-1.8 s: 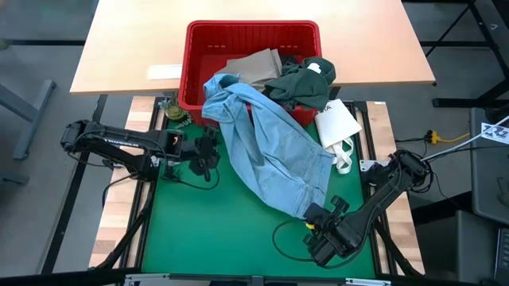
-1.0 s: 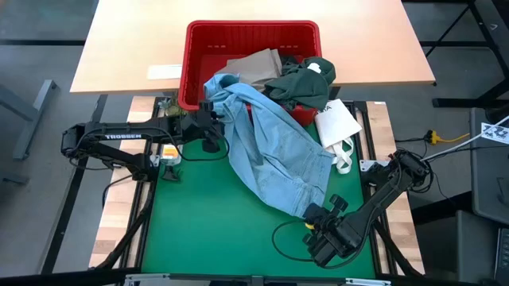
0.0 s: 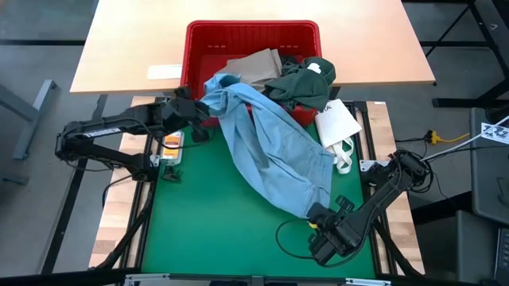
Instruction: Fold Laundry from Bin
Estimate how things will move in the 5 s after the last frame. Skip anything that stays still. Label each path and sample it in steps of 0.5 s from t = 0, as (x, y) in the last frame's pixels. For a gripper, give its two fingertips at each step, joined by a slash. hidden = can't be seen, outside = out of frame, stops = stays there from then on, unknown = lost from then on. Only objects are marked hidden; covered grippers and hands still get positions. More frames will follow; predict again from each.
light blue jeans: (273, 149) (262, 156) (249, 164) (241, 175) (242, 178) (241, 179) (239, 179) (239, 180) (240, 180) (247, 183) (251, 192)
small box with orange label: (172, 147) (172, 147) (172, 147) (172, 147) (172, 147) (172, 147) (172, 147) hidden (172, 147) (172, 147) (176, 159)
left gripper: (204, 107)/(207, 110) (176, 85)/(178, 88) (150, 68)/(152, 71) (146, 90)/(148, 93) (151, 112)/(153, 115) (157, 109)/(160, 116) (164, 101)/(167, 109) (175, 122)/(178, 134) (185, 157)/(187, 169) (183, 186)/(183, 191) (174, 213)/(174, 216)
right gripper: (316, 211)/(319, 209) (320, 214)/(323, 212) (324, 217)/(327, 216) (324, 219)/(328, 218) (323, 220)/(326, 219) (322, 222)/(326, 220) (320, 224)/(327, 221) (313, 222)/(323, 217) (309, 222)/(317, 218) (315, 223)/(318, 221) (315, 230)/(318, 227)

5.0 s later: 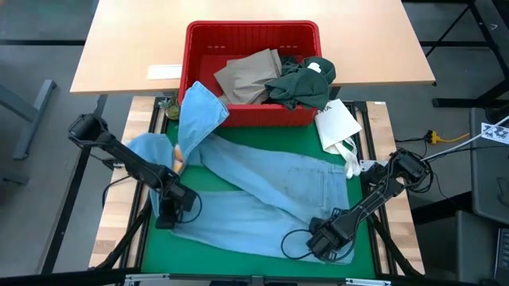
light blue jeans: (251, 192) (253, 195) (254, 196) (254, 196) (254, 196) (258, 195) (261, 195) stops
left gripper: (174, 213)/(174, 216) (177, 215)/(176, 220) (185, 209)/(183, 218) (213, 182)/(212, 196) (220, 162)/(223, 180) (215, 158)/(219, 169) (207, 155)/(211, 160) (200, 154)/(204, 158) (196, 155)/(199, 158) (199, 154)/(202, 157) (208, 160)/(210, 164)
right gripper: (315, 230)/(318, 227) (313, 227)/(318, 224) (308, 218)/(317, 214) (290, 202)/(292, 189) (285, 176)/(285, 164) (290, 167)/(290, 161) (296, 164)/(296, 160) (298, 164)/(298, 161) (299, 165)/(299, 162) (295, 163)/(295, 160) (291, 171)/(290, 168)

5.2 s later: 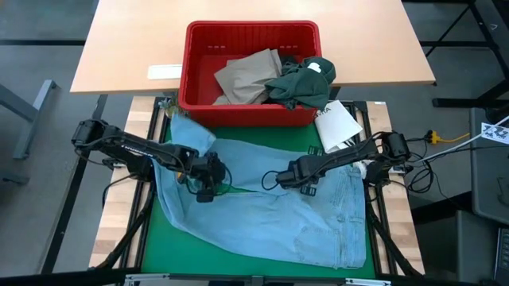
left gripper: (212, 164)/(214, 169) (208, 165)/(209, 172) (208, 164)/(210, 173) (220, 169)/(220, 180) (215, 191)/(212, 203) (215, 209)/(212, 218) (216, 202)/(213, 211) (217, 195)/(215, 204) (218, 188)/(216, 197) (226, 154)/(234, 167) (210, 137)/(218, 149)
right gripper: (289, 177)/(289, 174) (288, 177)/(287, 173) (287, 178)/(286, 171) (275, 165)/(275, 155) (270, 162)/(270, 152) (270, 155)/(270, 149) (271, 160)/(271, 155) (272, 166)/(272, 160) (274, 171)/(274, 166) stops

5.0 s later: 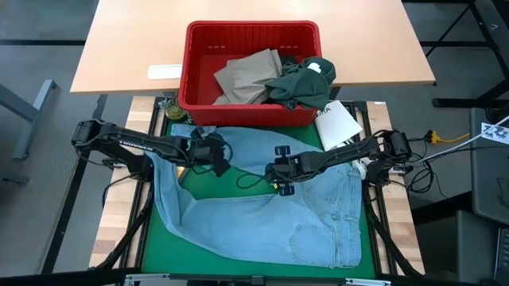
left gripper: (210, 137)/(218, 149) (208, 138)/(215, 149) (207, 140)/(212, 148) (205, 141)/(209, 148) (204, 141)/(207, 146) (203, 141)/(205, 145) (201, 143)/(203, 146) (199, 147)/(201, 149) (201, 151)/(204, 153) (209, 157)/(212, 160) (214, 159)/(216, 162)
right gripper: (274, 175)/(274, 170) (274, 175)/(274, 170) (274, 175)/(274, 170) (274, 175)/(274, 170) (274, 175)/(274, 170) (274, 175)/(274, 170) (266, 169)/(265, 163) (253, 160)/(252, 151) (243, 156)/(242, 144) (237, 159)/(237, 146) (235, 161)/(236, 148)

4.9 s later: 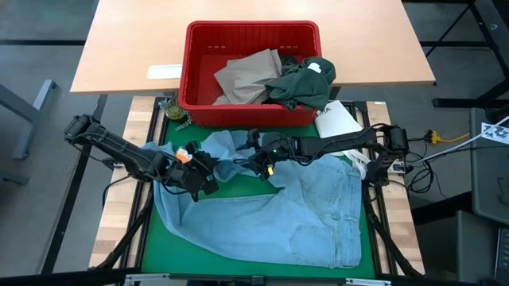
left gripper: (213, 159)/(216, 162) (219, 161)/(221, 164) (224, 162)/(225, 166) (224, 163)/(226, 169) (225, 167)/(227, 179) (237, 171)/(242, 183) (235, 163)/(245, 178) (220, 156)/(229, 169) (216, 158)/(224, 169) (220, 165)/(225, 177) (220, 176)/(221, 187)
right gripper: (235, 162)/(236, 148) (236, 155)/(236, 147) (237, 148)/(236, 145) (236, 142)/(236, 139) (234, 126)/(234, 123) (233, 113)/(233, 110) (233, 110)/(234, 106) (242, 113)/(243, 110) (253, 123)/(255, 120) (257, 134)/(260, 131) (260, 139)/(262, 137)

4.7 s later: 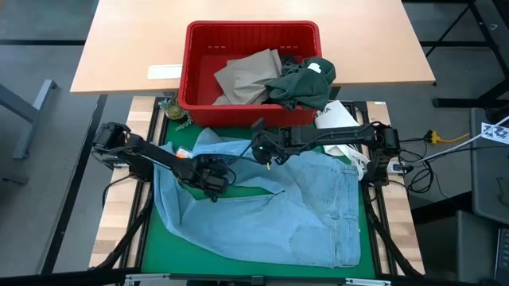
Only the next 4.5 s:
left gripper: (222, 168)/(225, 180) (219, 180)/(219, 191) (216, 189)/(214, 200) (218, 189)/(215, 199) (220, 186)/(218, 196) (221, 183)/(219, 193) (223, 174)/(222, 183) (218, 169)/(218, 178) (214, 169)/(215, 175) (214, 170)/(215, 175)
right gripper: (258, 137)/(261, 135) (260, 140)/(263, 138) (263, 144)/(265, 141) (270, 156)/(272, 154) (278, 173)/(279, 170) (282, 179)/(284, 175) (282, 179)/(283, 173) (282, 175)/(281, 167) (278, 163)/(277, 153) (278, 154)/(279, 143)

